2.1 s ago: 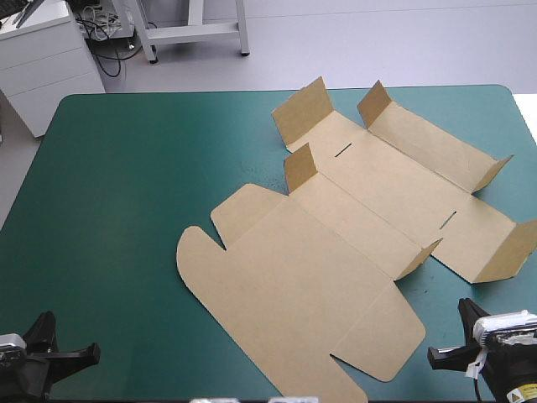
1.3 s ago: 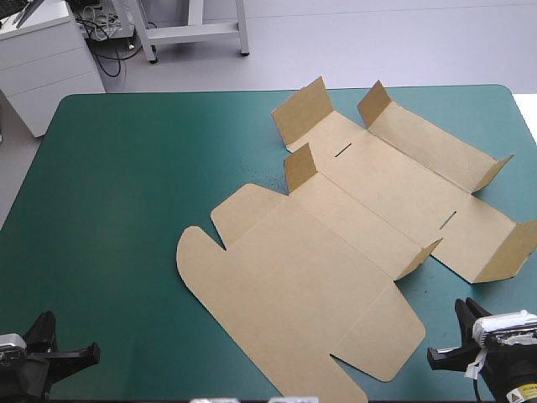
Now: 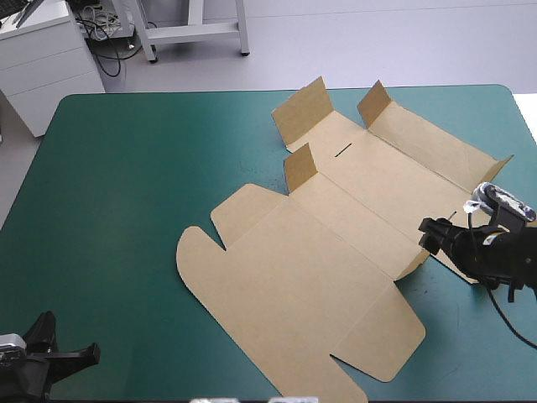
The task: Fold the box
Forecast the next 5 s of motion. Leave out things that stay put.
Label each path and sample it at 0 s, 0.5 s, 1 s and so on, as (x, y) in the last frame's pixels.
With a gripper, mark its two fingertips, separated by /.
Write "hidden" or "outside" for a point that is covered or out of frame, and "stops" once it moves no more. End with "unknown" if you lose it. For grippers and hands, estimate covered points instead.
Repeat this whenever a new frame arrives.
brown cardboard box: (352, 232) (352, 232) (354, 235) (347, 245) (329, 254) (290, 258) (276, 261) (277, 263) stops
left gripper: (44, 313)/(51, 312) (44, 313)/(51, 312) (44, 313)/(51, 312) (44, 313)/(51, 312) (44, 313)/(51, 312) (44, 313)/(51, 312) (42, 314)/(53, 312) (38, 315)/(58, 311) (34, 316)/(62, 309) (14, 291)/(57, 282) (20, 241)/(61, 234)
right gripper: (421, 243)/(430, 227) (402, 247)/(430, 269) (418, 264)/(422, 268) (425, 239)/(430, 241) (377, 190)/(382, 191) (301, 168)/(305, 168) (288, 161)/(294, 157) (308, 142)/(323, 135) (329, 123)/(351, 112) (366, 151)/(397, 139) (415, 229)/(449, 220)

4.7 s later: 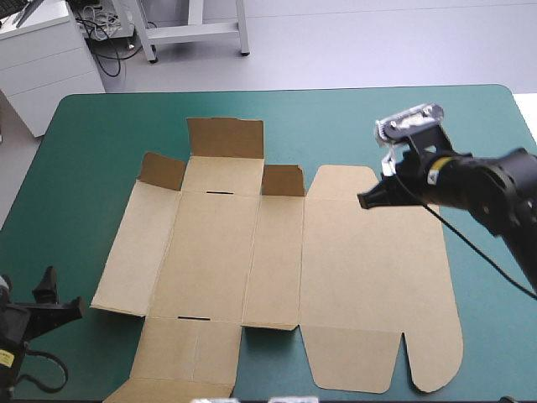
brown cardboard box: (279, 265) (279, 265) (279, 265) (279, 265) (279, 265) (279, 265) (277, 266) (267, 259) (256, 252) (262, 256) (284, 258)
left gripper: (5, 275)/(51, 267) (28, 222)/(67, 215) (46, 208)/(73, 204) (85, 231)/(101, 236) (104, 255)/(118, 257) (125, 272)/(141, 269) (137, 276)/(151, 270) (134, 249)/(138, 247) (154, 193)/(159, 194) (194, 171)/(197, 171) (224, 164)/(226, 159)
right gripper: (383, 174)/(417, 163) (433, 261)/(467, 253) (448, 304)/(481, 299) (450, 311)/(482, 305) (449, 310)/(482, 304) (449, 310)/(482, 304) (449, 310)/(482, 305) (449, 313)/(482, 307) (449, 316)/(481, 309) (447, 317)/(479, 310) (444, 318)/(472, 312)

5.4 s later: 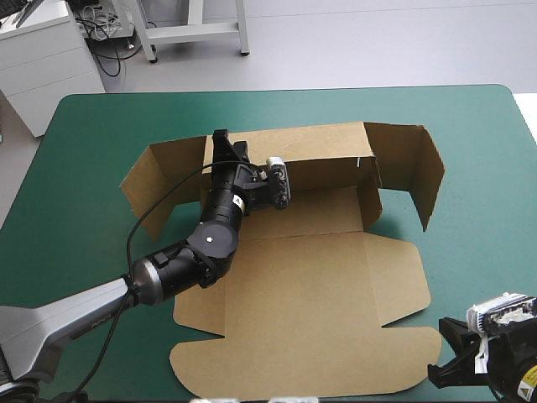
left gripper: (237, 151)/(242, 143) (244, 154)/(248, 149) (246, 156)/(250, 151) stops
right gripper: (441, 319)/(453, 319) (439, 314)/(446, 312) (439, 296)/(445, 294) (429, 248)/(434, 245) (416, 166)/(421, 164) (415, 134)/(420, 134) (409, 148)/(415, 148) (404, 148)/(410, 148) (398, 178)/(403, 183) (375, 210)/(379, 214) (370, 211)/(374, 215)

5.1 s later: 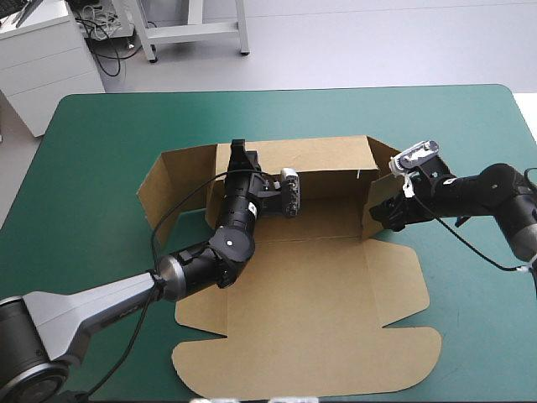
right gripper: (369, 210)/(373, 214) (369, 185)/(373, 189) (398, 149)/(403, 150) (406, 131)/(412, 132) (393, 151)/(399, 152) (390, 172)/(396, 174) (389, 183)/(395, 187) (375, 207)/(380, 211) (366, 212)/(371, 217) (357, 205)/(365, 207) (346, 196)/(359, 195)

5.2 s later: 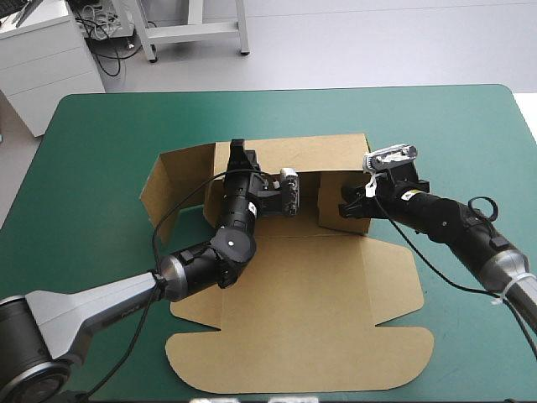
brown cardboard box: (289, 260) (289, 260) (289, 259) (295, 244) (299, 235) (301, 235) (306, 237) (307, 250) (307, 271) (308, 277) (306, 277)
left gripper: (248, 156)/(252, 151) (248, 155)/(252, 150) (248, 156)/(252, 146) (253, 166)/(261, 150) (247, 160)/(258, 145) (131, 124)/(146, 123) (62, 158)/(69, 144) (61, 192)/(61, 165) stops
right gripper: (341, 192)/(356, 190) (350, 185)/(360, 184) (355, 180)/(362, 179) (356, 161)/(363, 160) (360, 151)/(366, 150) (361, 150)/(368, 149) (365, 148)/(372, 147) (378, 149)/(385, 149) (378, 173)/(384, 173) (366, 178)/(374, 177) (355, 165)/(367, 163)

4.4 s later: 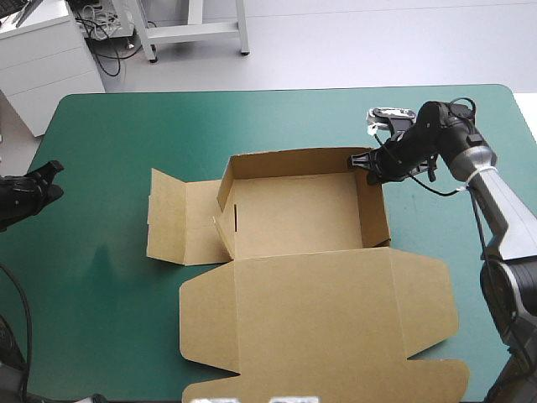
brown cardboard box: (309, 277) (307, 277) (305, 277) (305, 277) (306, 276) (307, 275) (306, 238) (303, 210) (296, 211) (275, 210) (290, 209)
left gripper: (62, 192)/(60, 165) (63, 192)/(61, 165) (63, 192)/(62, 165) (64, 192)/(62, 165) (65, 190)/(63, 164) (66, 190)/(63, 163) (68, 190)/(64, 165) (73, 194)/(70, 172) (92, 190)/(90, 177) (106, 184)/(105, 173) (152, 173)/(150, 163)
right gripper: (368, 181)/(375, 181) (357, 167)/(369, 166) (355, 176)/(369, 173) (360, 202)/(382, 197) (363, 209)/(388, 203) (373, 210)/(384, 207) (383, 168)/(390, 166) (399, 126)/(407, 125) (397, 121)/(404, 119) (379, 116)/(386, 115) (378, 117)/(384, 115)

